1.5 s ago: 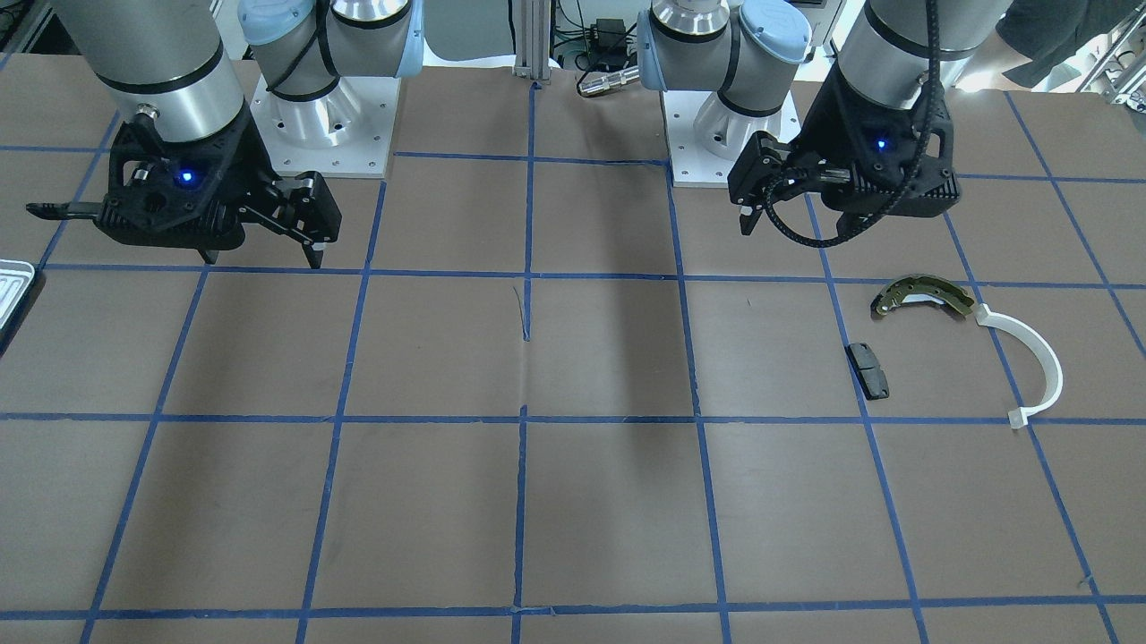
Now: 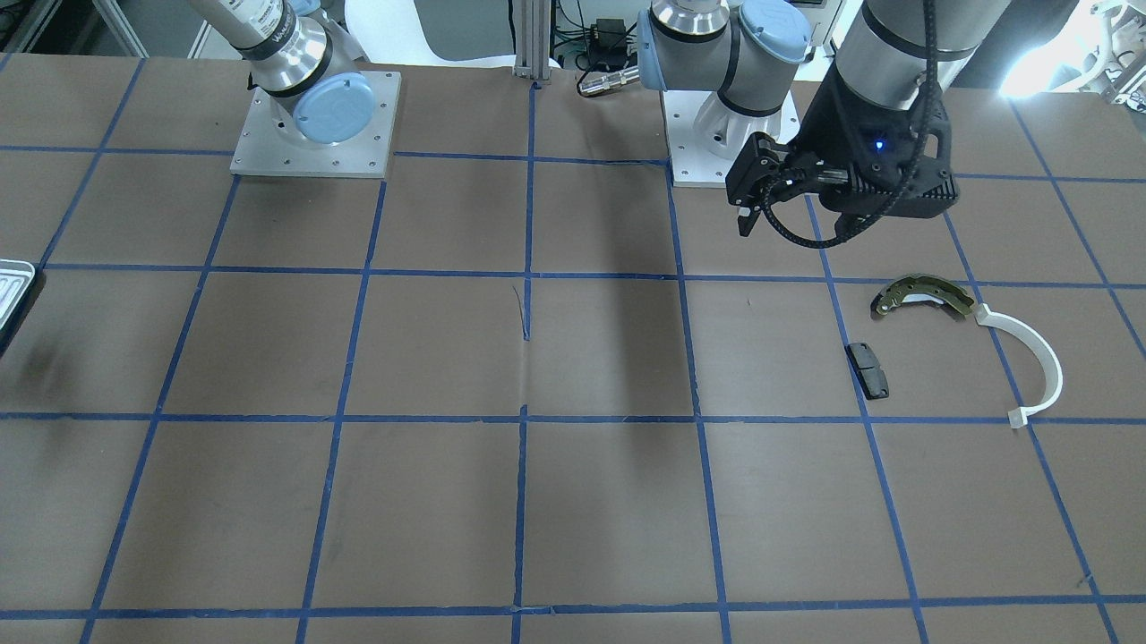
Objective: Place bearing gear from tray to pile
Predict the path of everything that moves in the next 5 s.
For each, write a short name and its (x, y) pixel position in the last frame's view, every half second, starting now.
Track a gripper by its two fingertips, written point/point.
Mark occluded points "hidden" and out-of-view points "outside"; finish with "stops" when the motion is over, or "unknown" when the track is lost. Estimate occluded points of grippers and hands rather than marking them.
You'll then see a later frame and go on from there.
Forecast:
robot's left gripper: (833, 238)/(745, 232) (833, 238)/(745, 233) (833, 239)/(745, 234) (835, 238)/(746, 233) (835, 237)/(746, 232) (834, 237)/(745, 232) (834, 237)/(745, 232) (838, 235)/(749, 230) (838, 234)/(750, 230) (837, 234)/(749, 229) (769, 271)/(687, 269)
robot's right gripper: outside outside outside outside outside (18, 247)/outside (239, 278)/(217, 282) (460, 347)/(441, 346) (533, 371)/(502, 369) (477, 351)/(403, 353) (221, 272)/(130, 281)

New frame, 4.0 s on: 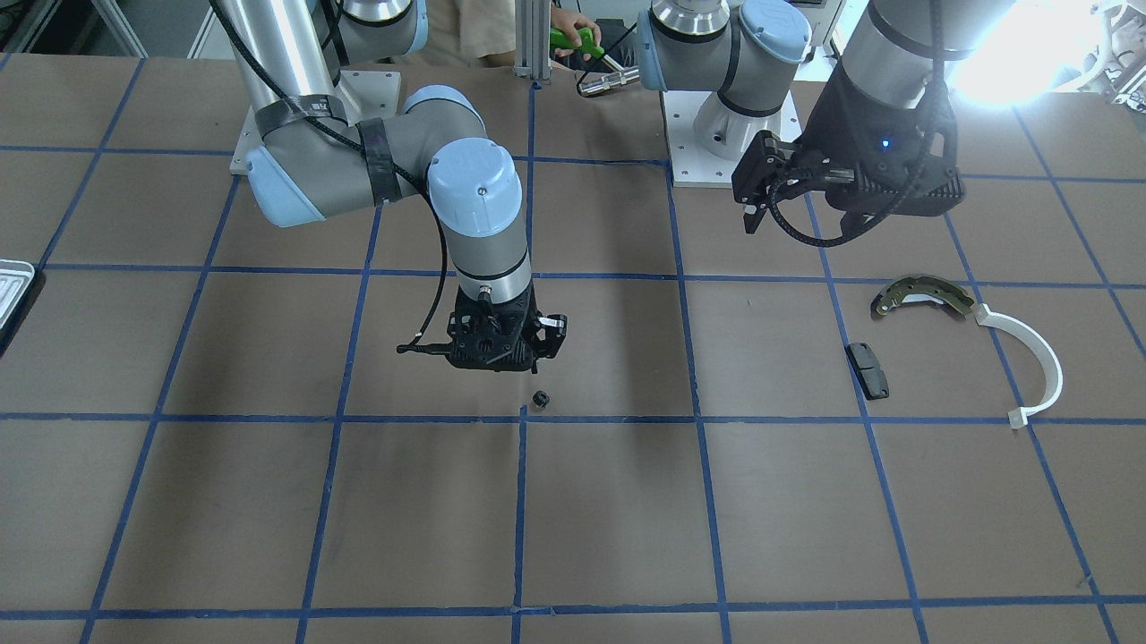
robot's left gripper: (838, 234)/(750, 230) (838, 233)/(750, 229) (775, 268)/(692, 267) (656, 363)/(584, 364) (593, 398)/(527, 396) (571, 410)/(510, 412) (557, 407)/(514, 409) (542, 409)/(525, 409) (592, 405)/(575, 405) (774, 403)/(756, 403) (927, 398)/(910, 396)
robot's right gripper: (533, 371)/(503, 369) (485, 354)/(411, 356) (232, 275)/(141, 284) (10, 227)/outside outside outside outside outside outside outside outside

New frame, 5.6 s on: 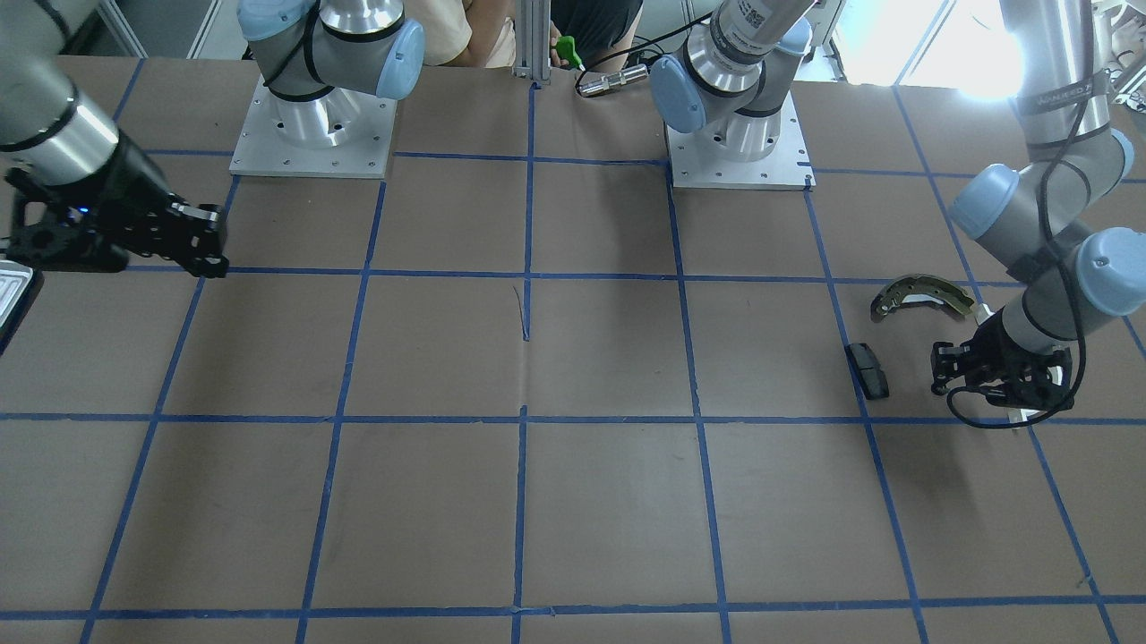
robot's left gripper: (962, 385)/(939, 383) (1000, 398)/(937, 390) (946, 402)/(873, 394) (870, 401)/(798, 396) (718, 400)/(647, 399) (576, 392)/(511, 390) (545, 386)/(484, 387) (536, 389)/(490, 390) (525, 388)/(505, 389) (552, 397)/(536, 397) (720, 402)/(703, 401)
robot's right gripper: (225, 275)/(205, 275) (428, 342)/(411, 339) (525, 385)/(497, 380) (456, 370)/(384, 360) (281, 271)/(192, 264) (269, 252)/(177, 238) (321, 262)/(225, 256) (340, 267)/(243, 263) stops

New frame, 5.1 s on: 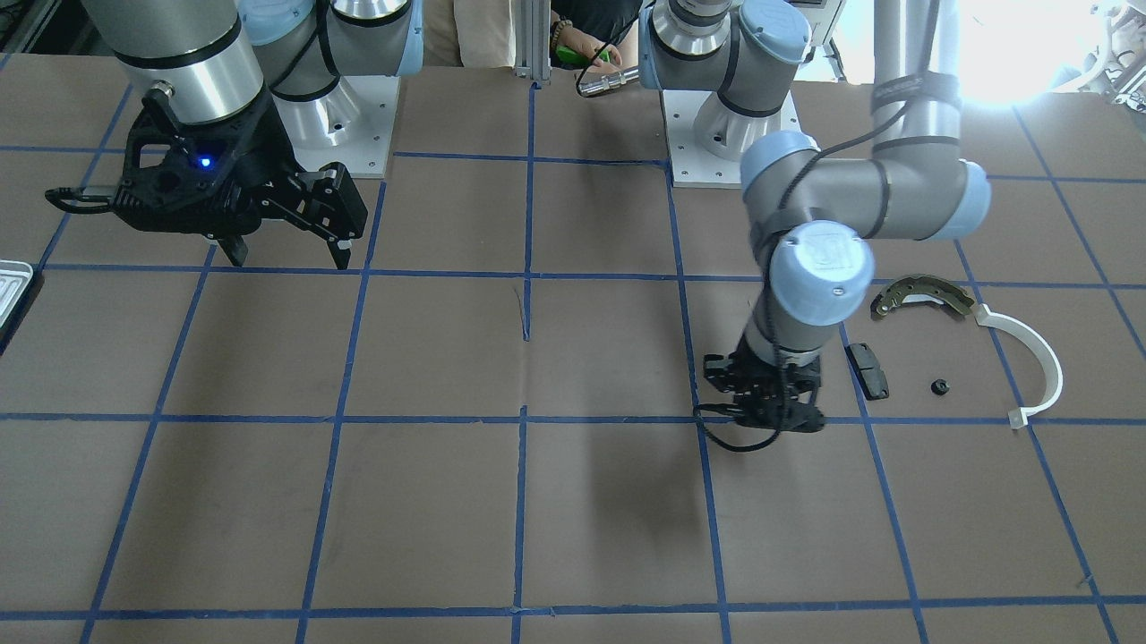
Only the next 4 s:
robot's left gripper: (752, 399)/(735, 398) (903, 393)/(887, 390) (932, 400)/(916, 397) (932, 401)/(917, 398) (939, 393)/(923, 391) (945, 388)/(929, 387) (941, 390)/(925, 388) (957, 385)/(914, 380) (930, 380)/(876, 375)

